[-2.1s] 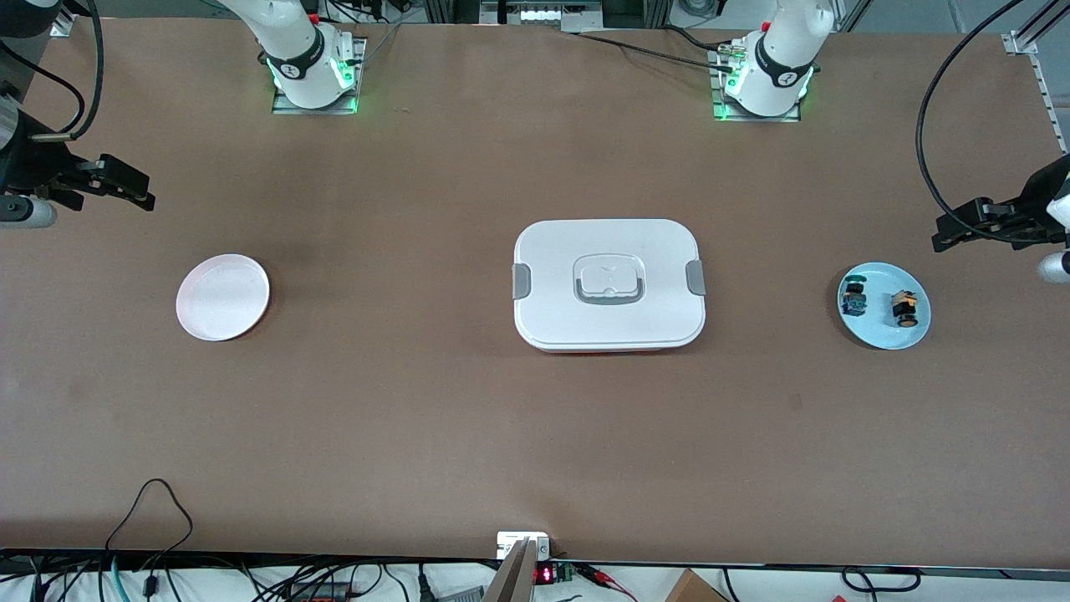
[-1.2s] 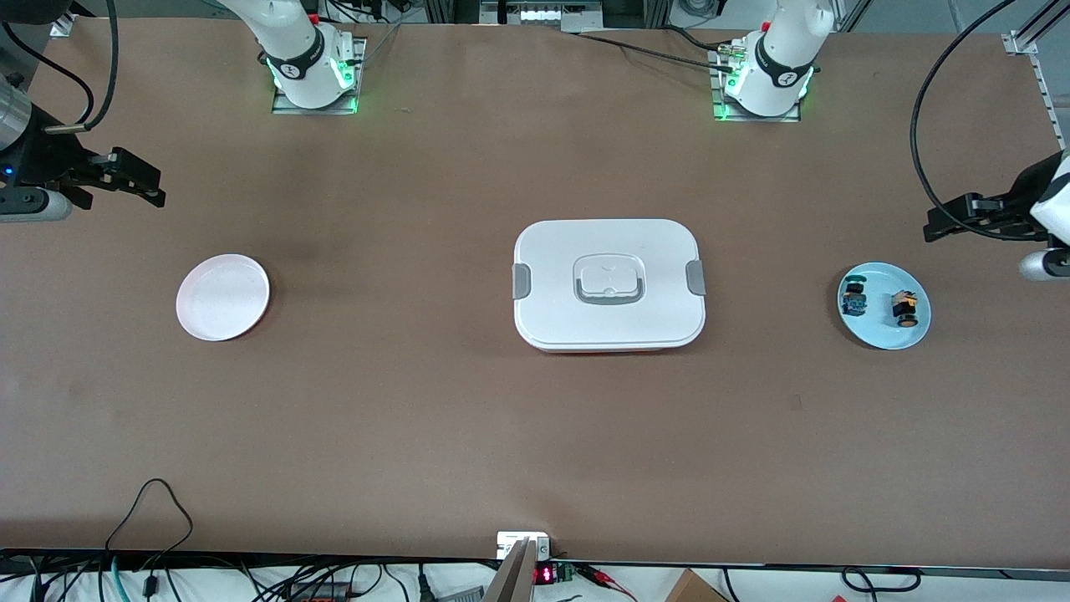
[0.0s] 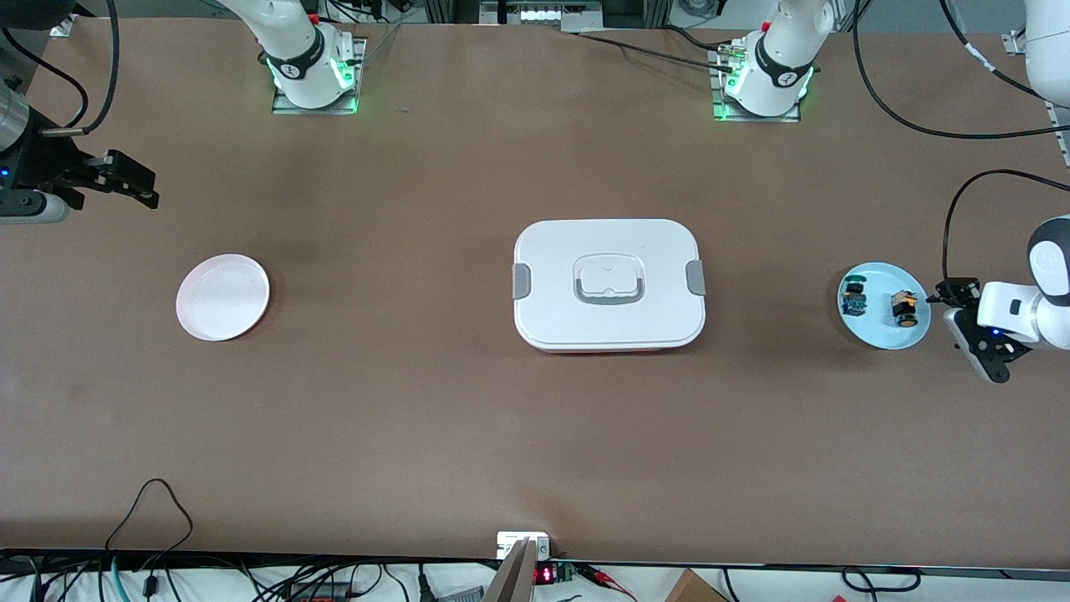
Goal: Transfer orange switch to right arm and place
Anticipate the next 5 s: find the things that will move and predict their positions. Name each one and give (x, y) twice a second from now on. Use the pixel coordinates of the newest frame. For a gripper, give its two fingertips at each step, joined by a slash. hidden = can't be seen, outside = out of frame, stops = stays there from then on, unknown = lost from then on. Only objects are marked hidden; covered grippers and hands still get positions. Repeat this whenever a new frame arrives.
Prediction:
robot's left gripper: (932, 301)/(958, 343) (944, 307)/(952, 352) (930, 298)/(932, 342) (923, 291)/(927, 333) (914, 291)/(919, 332) (908, 291)/(912, 332) (903, 292)/(908, 332) (899, 296)/(904, 335) (901, 295)/(907, 335) (901, 302)/(903, 332) (899, 309)/(901, 340)
robot's right gripper: (85, 206)/(153, 205) (89, 211)/(156, 210) (87, 210)/(154, 210) (82, 209)/(149, 210) (81, 209)/(147, 209) (78, 209)/(145, 209) (82, 211)/(150, 211) (74, 207)/(141, 208) (132, 199)/(188, 194) (178, 205)/(225, 195) (233, 195)/(275, 177)

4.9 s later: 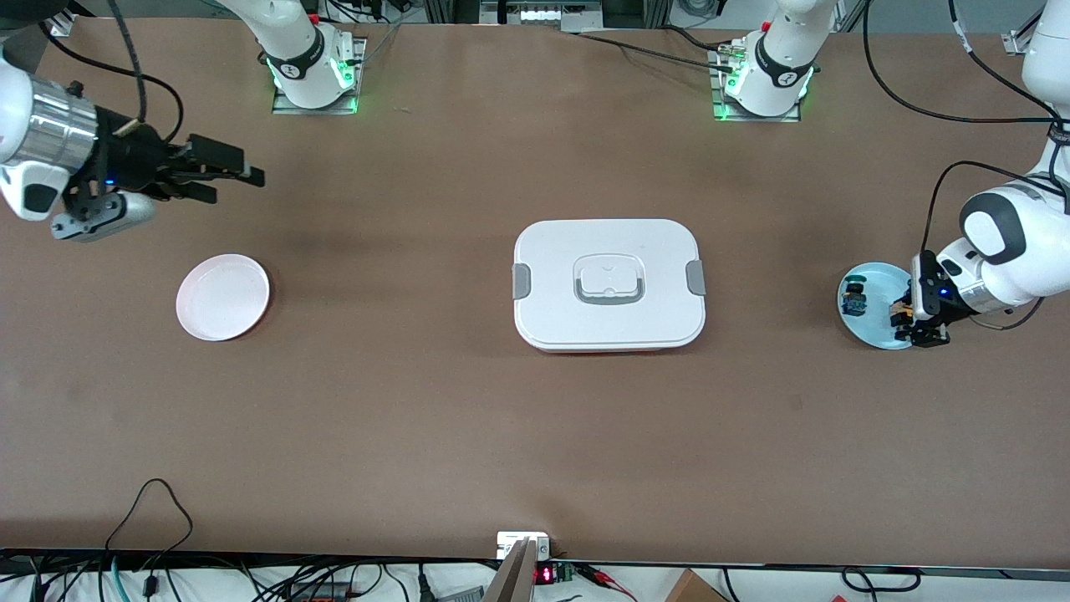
orange and black switch: (903, 321) (885, 322) (768, 306) (611, 270) (515, 249) (421, 227) stops
robot's left gripper: (898, 307)/(900, 338) (896, 306)/(899, 342) (760, 288)/(756, 330) (595, 231)/(581, 280) (464, 206)/(457, 262) (413, 197)/(413, 254) stops
robot's right gripper: (219, 198)/(262, 182) (270, 190)/(300, 169) (311, 187)/(324, 167) (356, 189)/(357, 174) (386, 213)/(381, 208) (402, 218)/(394, 218) (422, 219)/(416, 223) (423, 215)/(414, 218) (426, 211)/(414, 214) (430, 209)/(423, 210) (431, 206)/(426, 205)

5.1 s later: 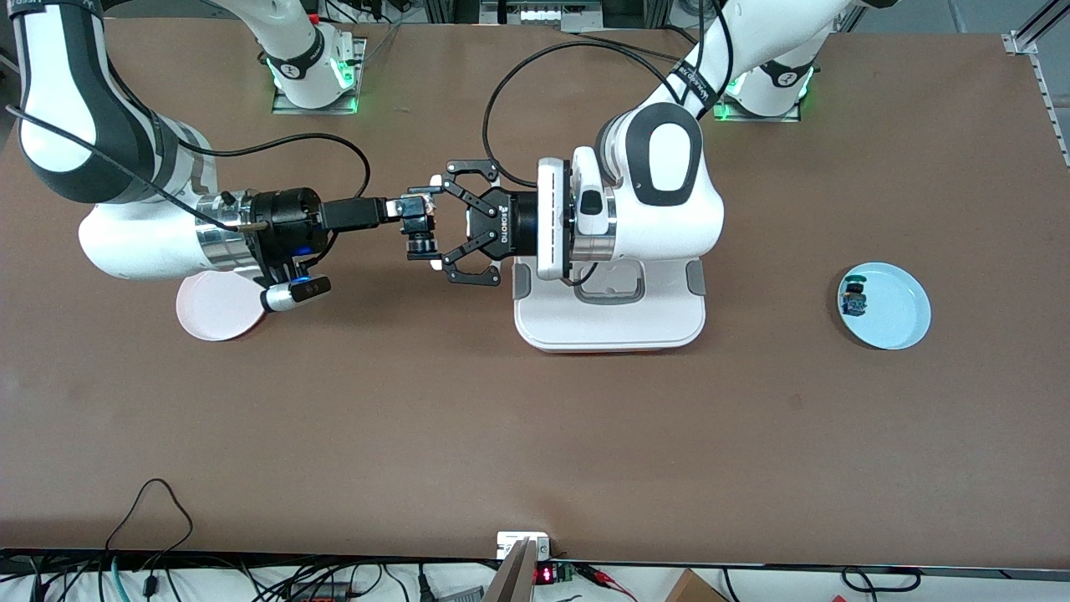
orange and black switch: (421, 227) (420, 226) (415, 226) (360, 230) (299, 225) (237, 218) (195, 250) (199, 263) (201, 270) (214, 285) (221, 290)
robot's left gripper: (408, 195)/(410, 253) (425, 197)/(428, 274) (616, 266)/(610, 344) (801, 340)/(808, 410) (983, 371)/(1022, 434) outside (964, 179)/(1054, 196) (913, 196)/(990, 200) (884, 208)/(952, 210) (903, 196)/(970, 196) (900, 198)/(967, 198)
robot's right gripper: (431, 206)/(426, 205) (431, 207)/(427, 207) (427, 208)/(423, 208) (374, 214)/(370, 213) (306, 207)/(309, 205) (233, 209)/(243, 203) (180, 246)/(193, 234) (183, 270)/(190, 254) (187, 278)/(192, 262) (202, 296)/(206, 281) (210, 301)/(213, 287)

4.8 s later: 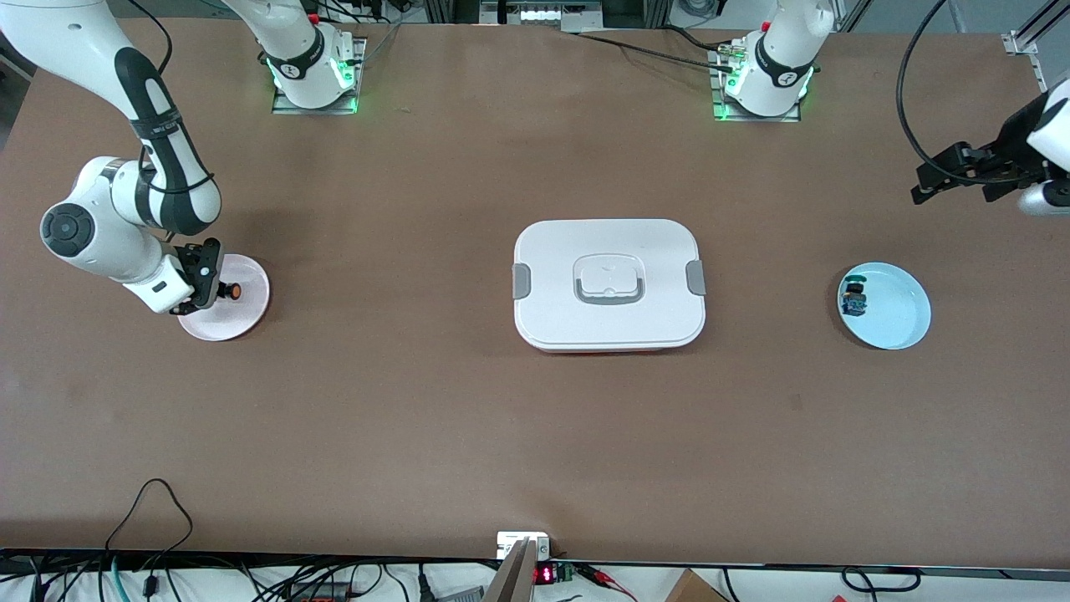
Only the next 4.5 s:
robot's left gripper: (916, 198)/(982, 196) (882, 199)/(950, 201) (893, 211)/(963, 212) (919, 226)/(988, 224) (909, 232)/(978, 231) stops
robot's right gripper: (209, 299)/(212, 285) (211, 302)/(215, 284) (176, 311)/(196, 269) (161, 302)/(200, 267) (198, 252)/(244, 241) (154, 234)/(209, 226) (99, 231)/(161, 229) (51, 213)/(117, 215) (72, 213)/(136, 215) (65, 188)/(129, 191)

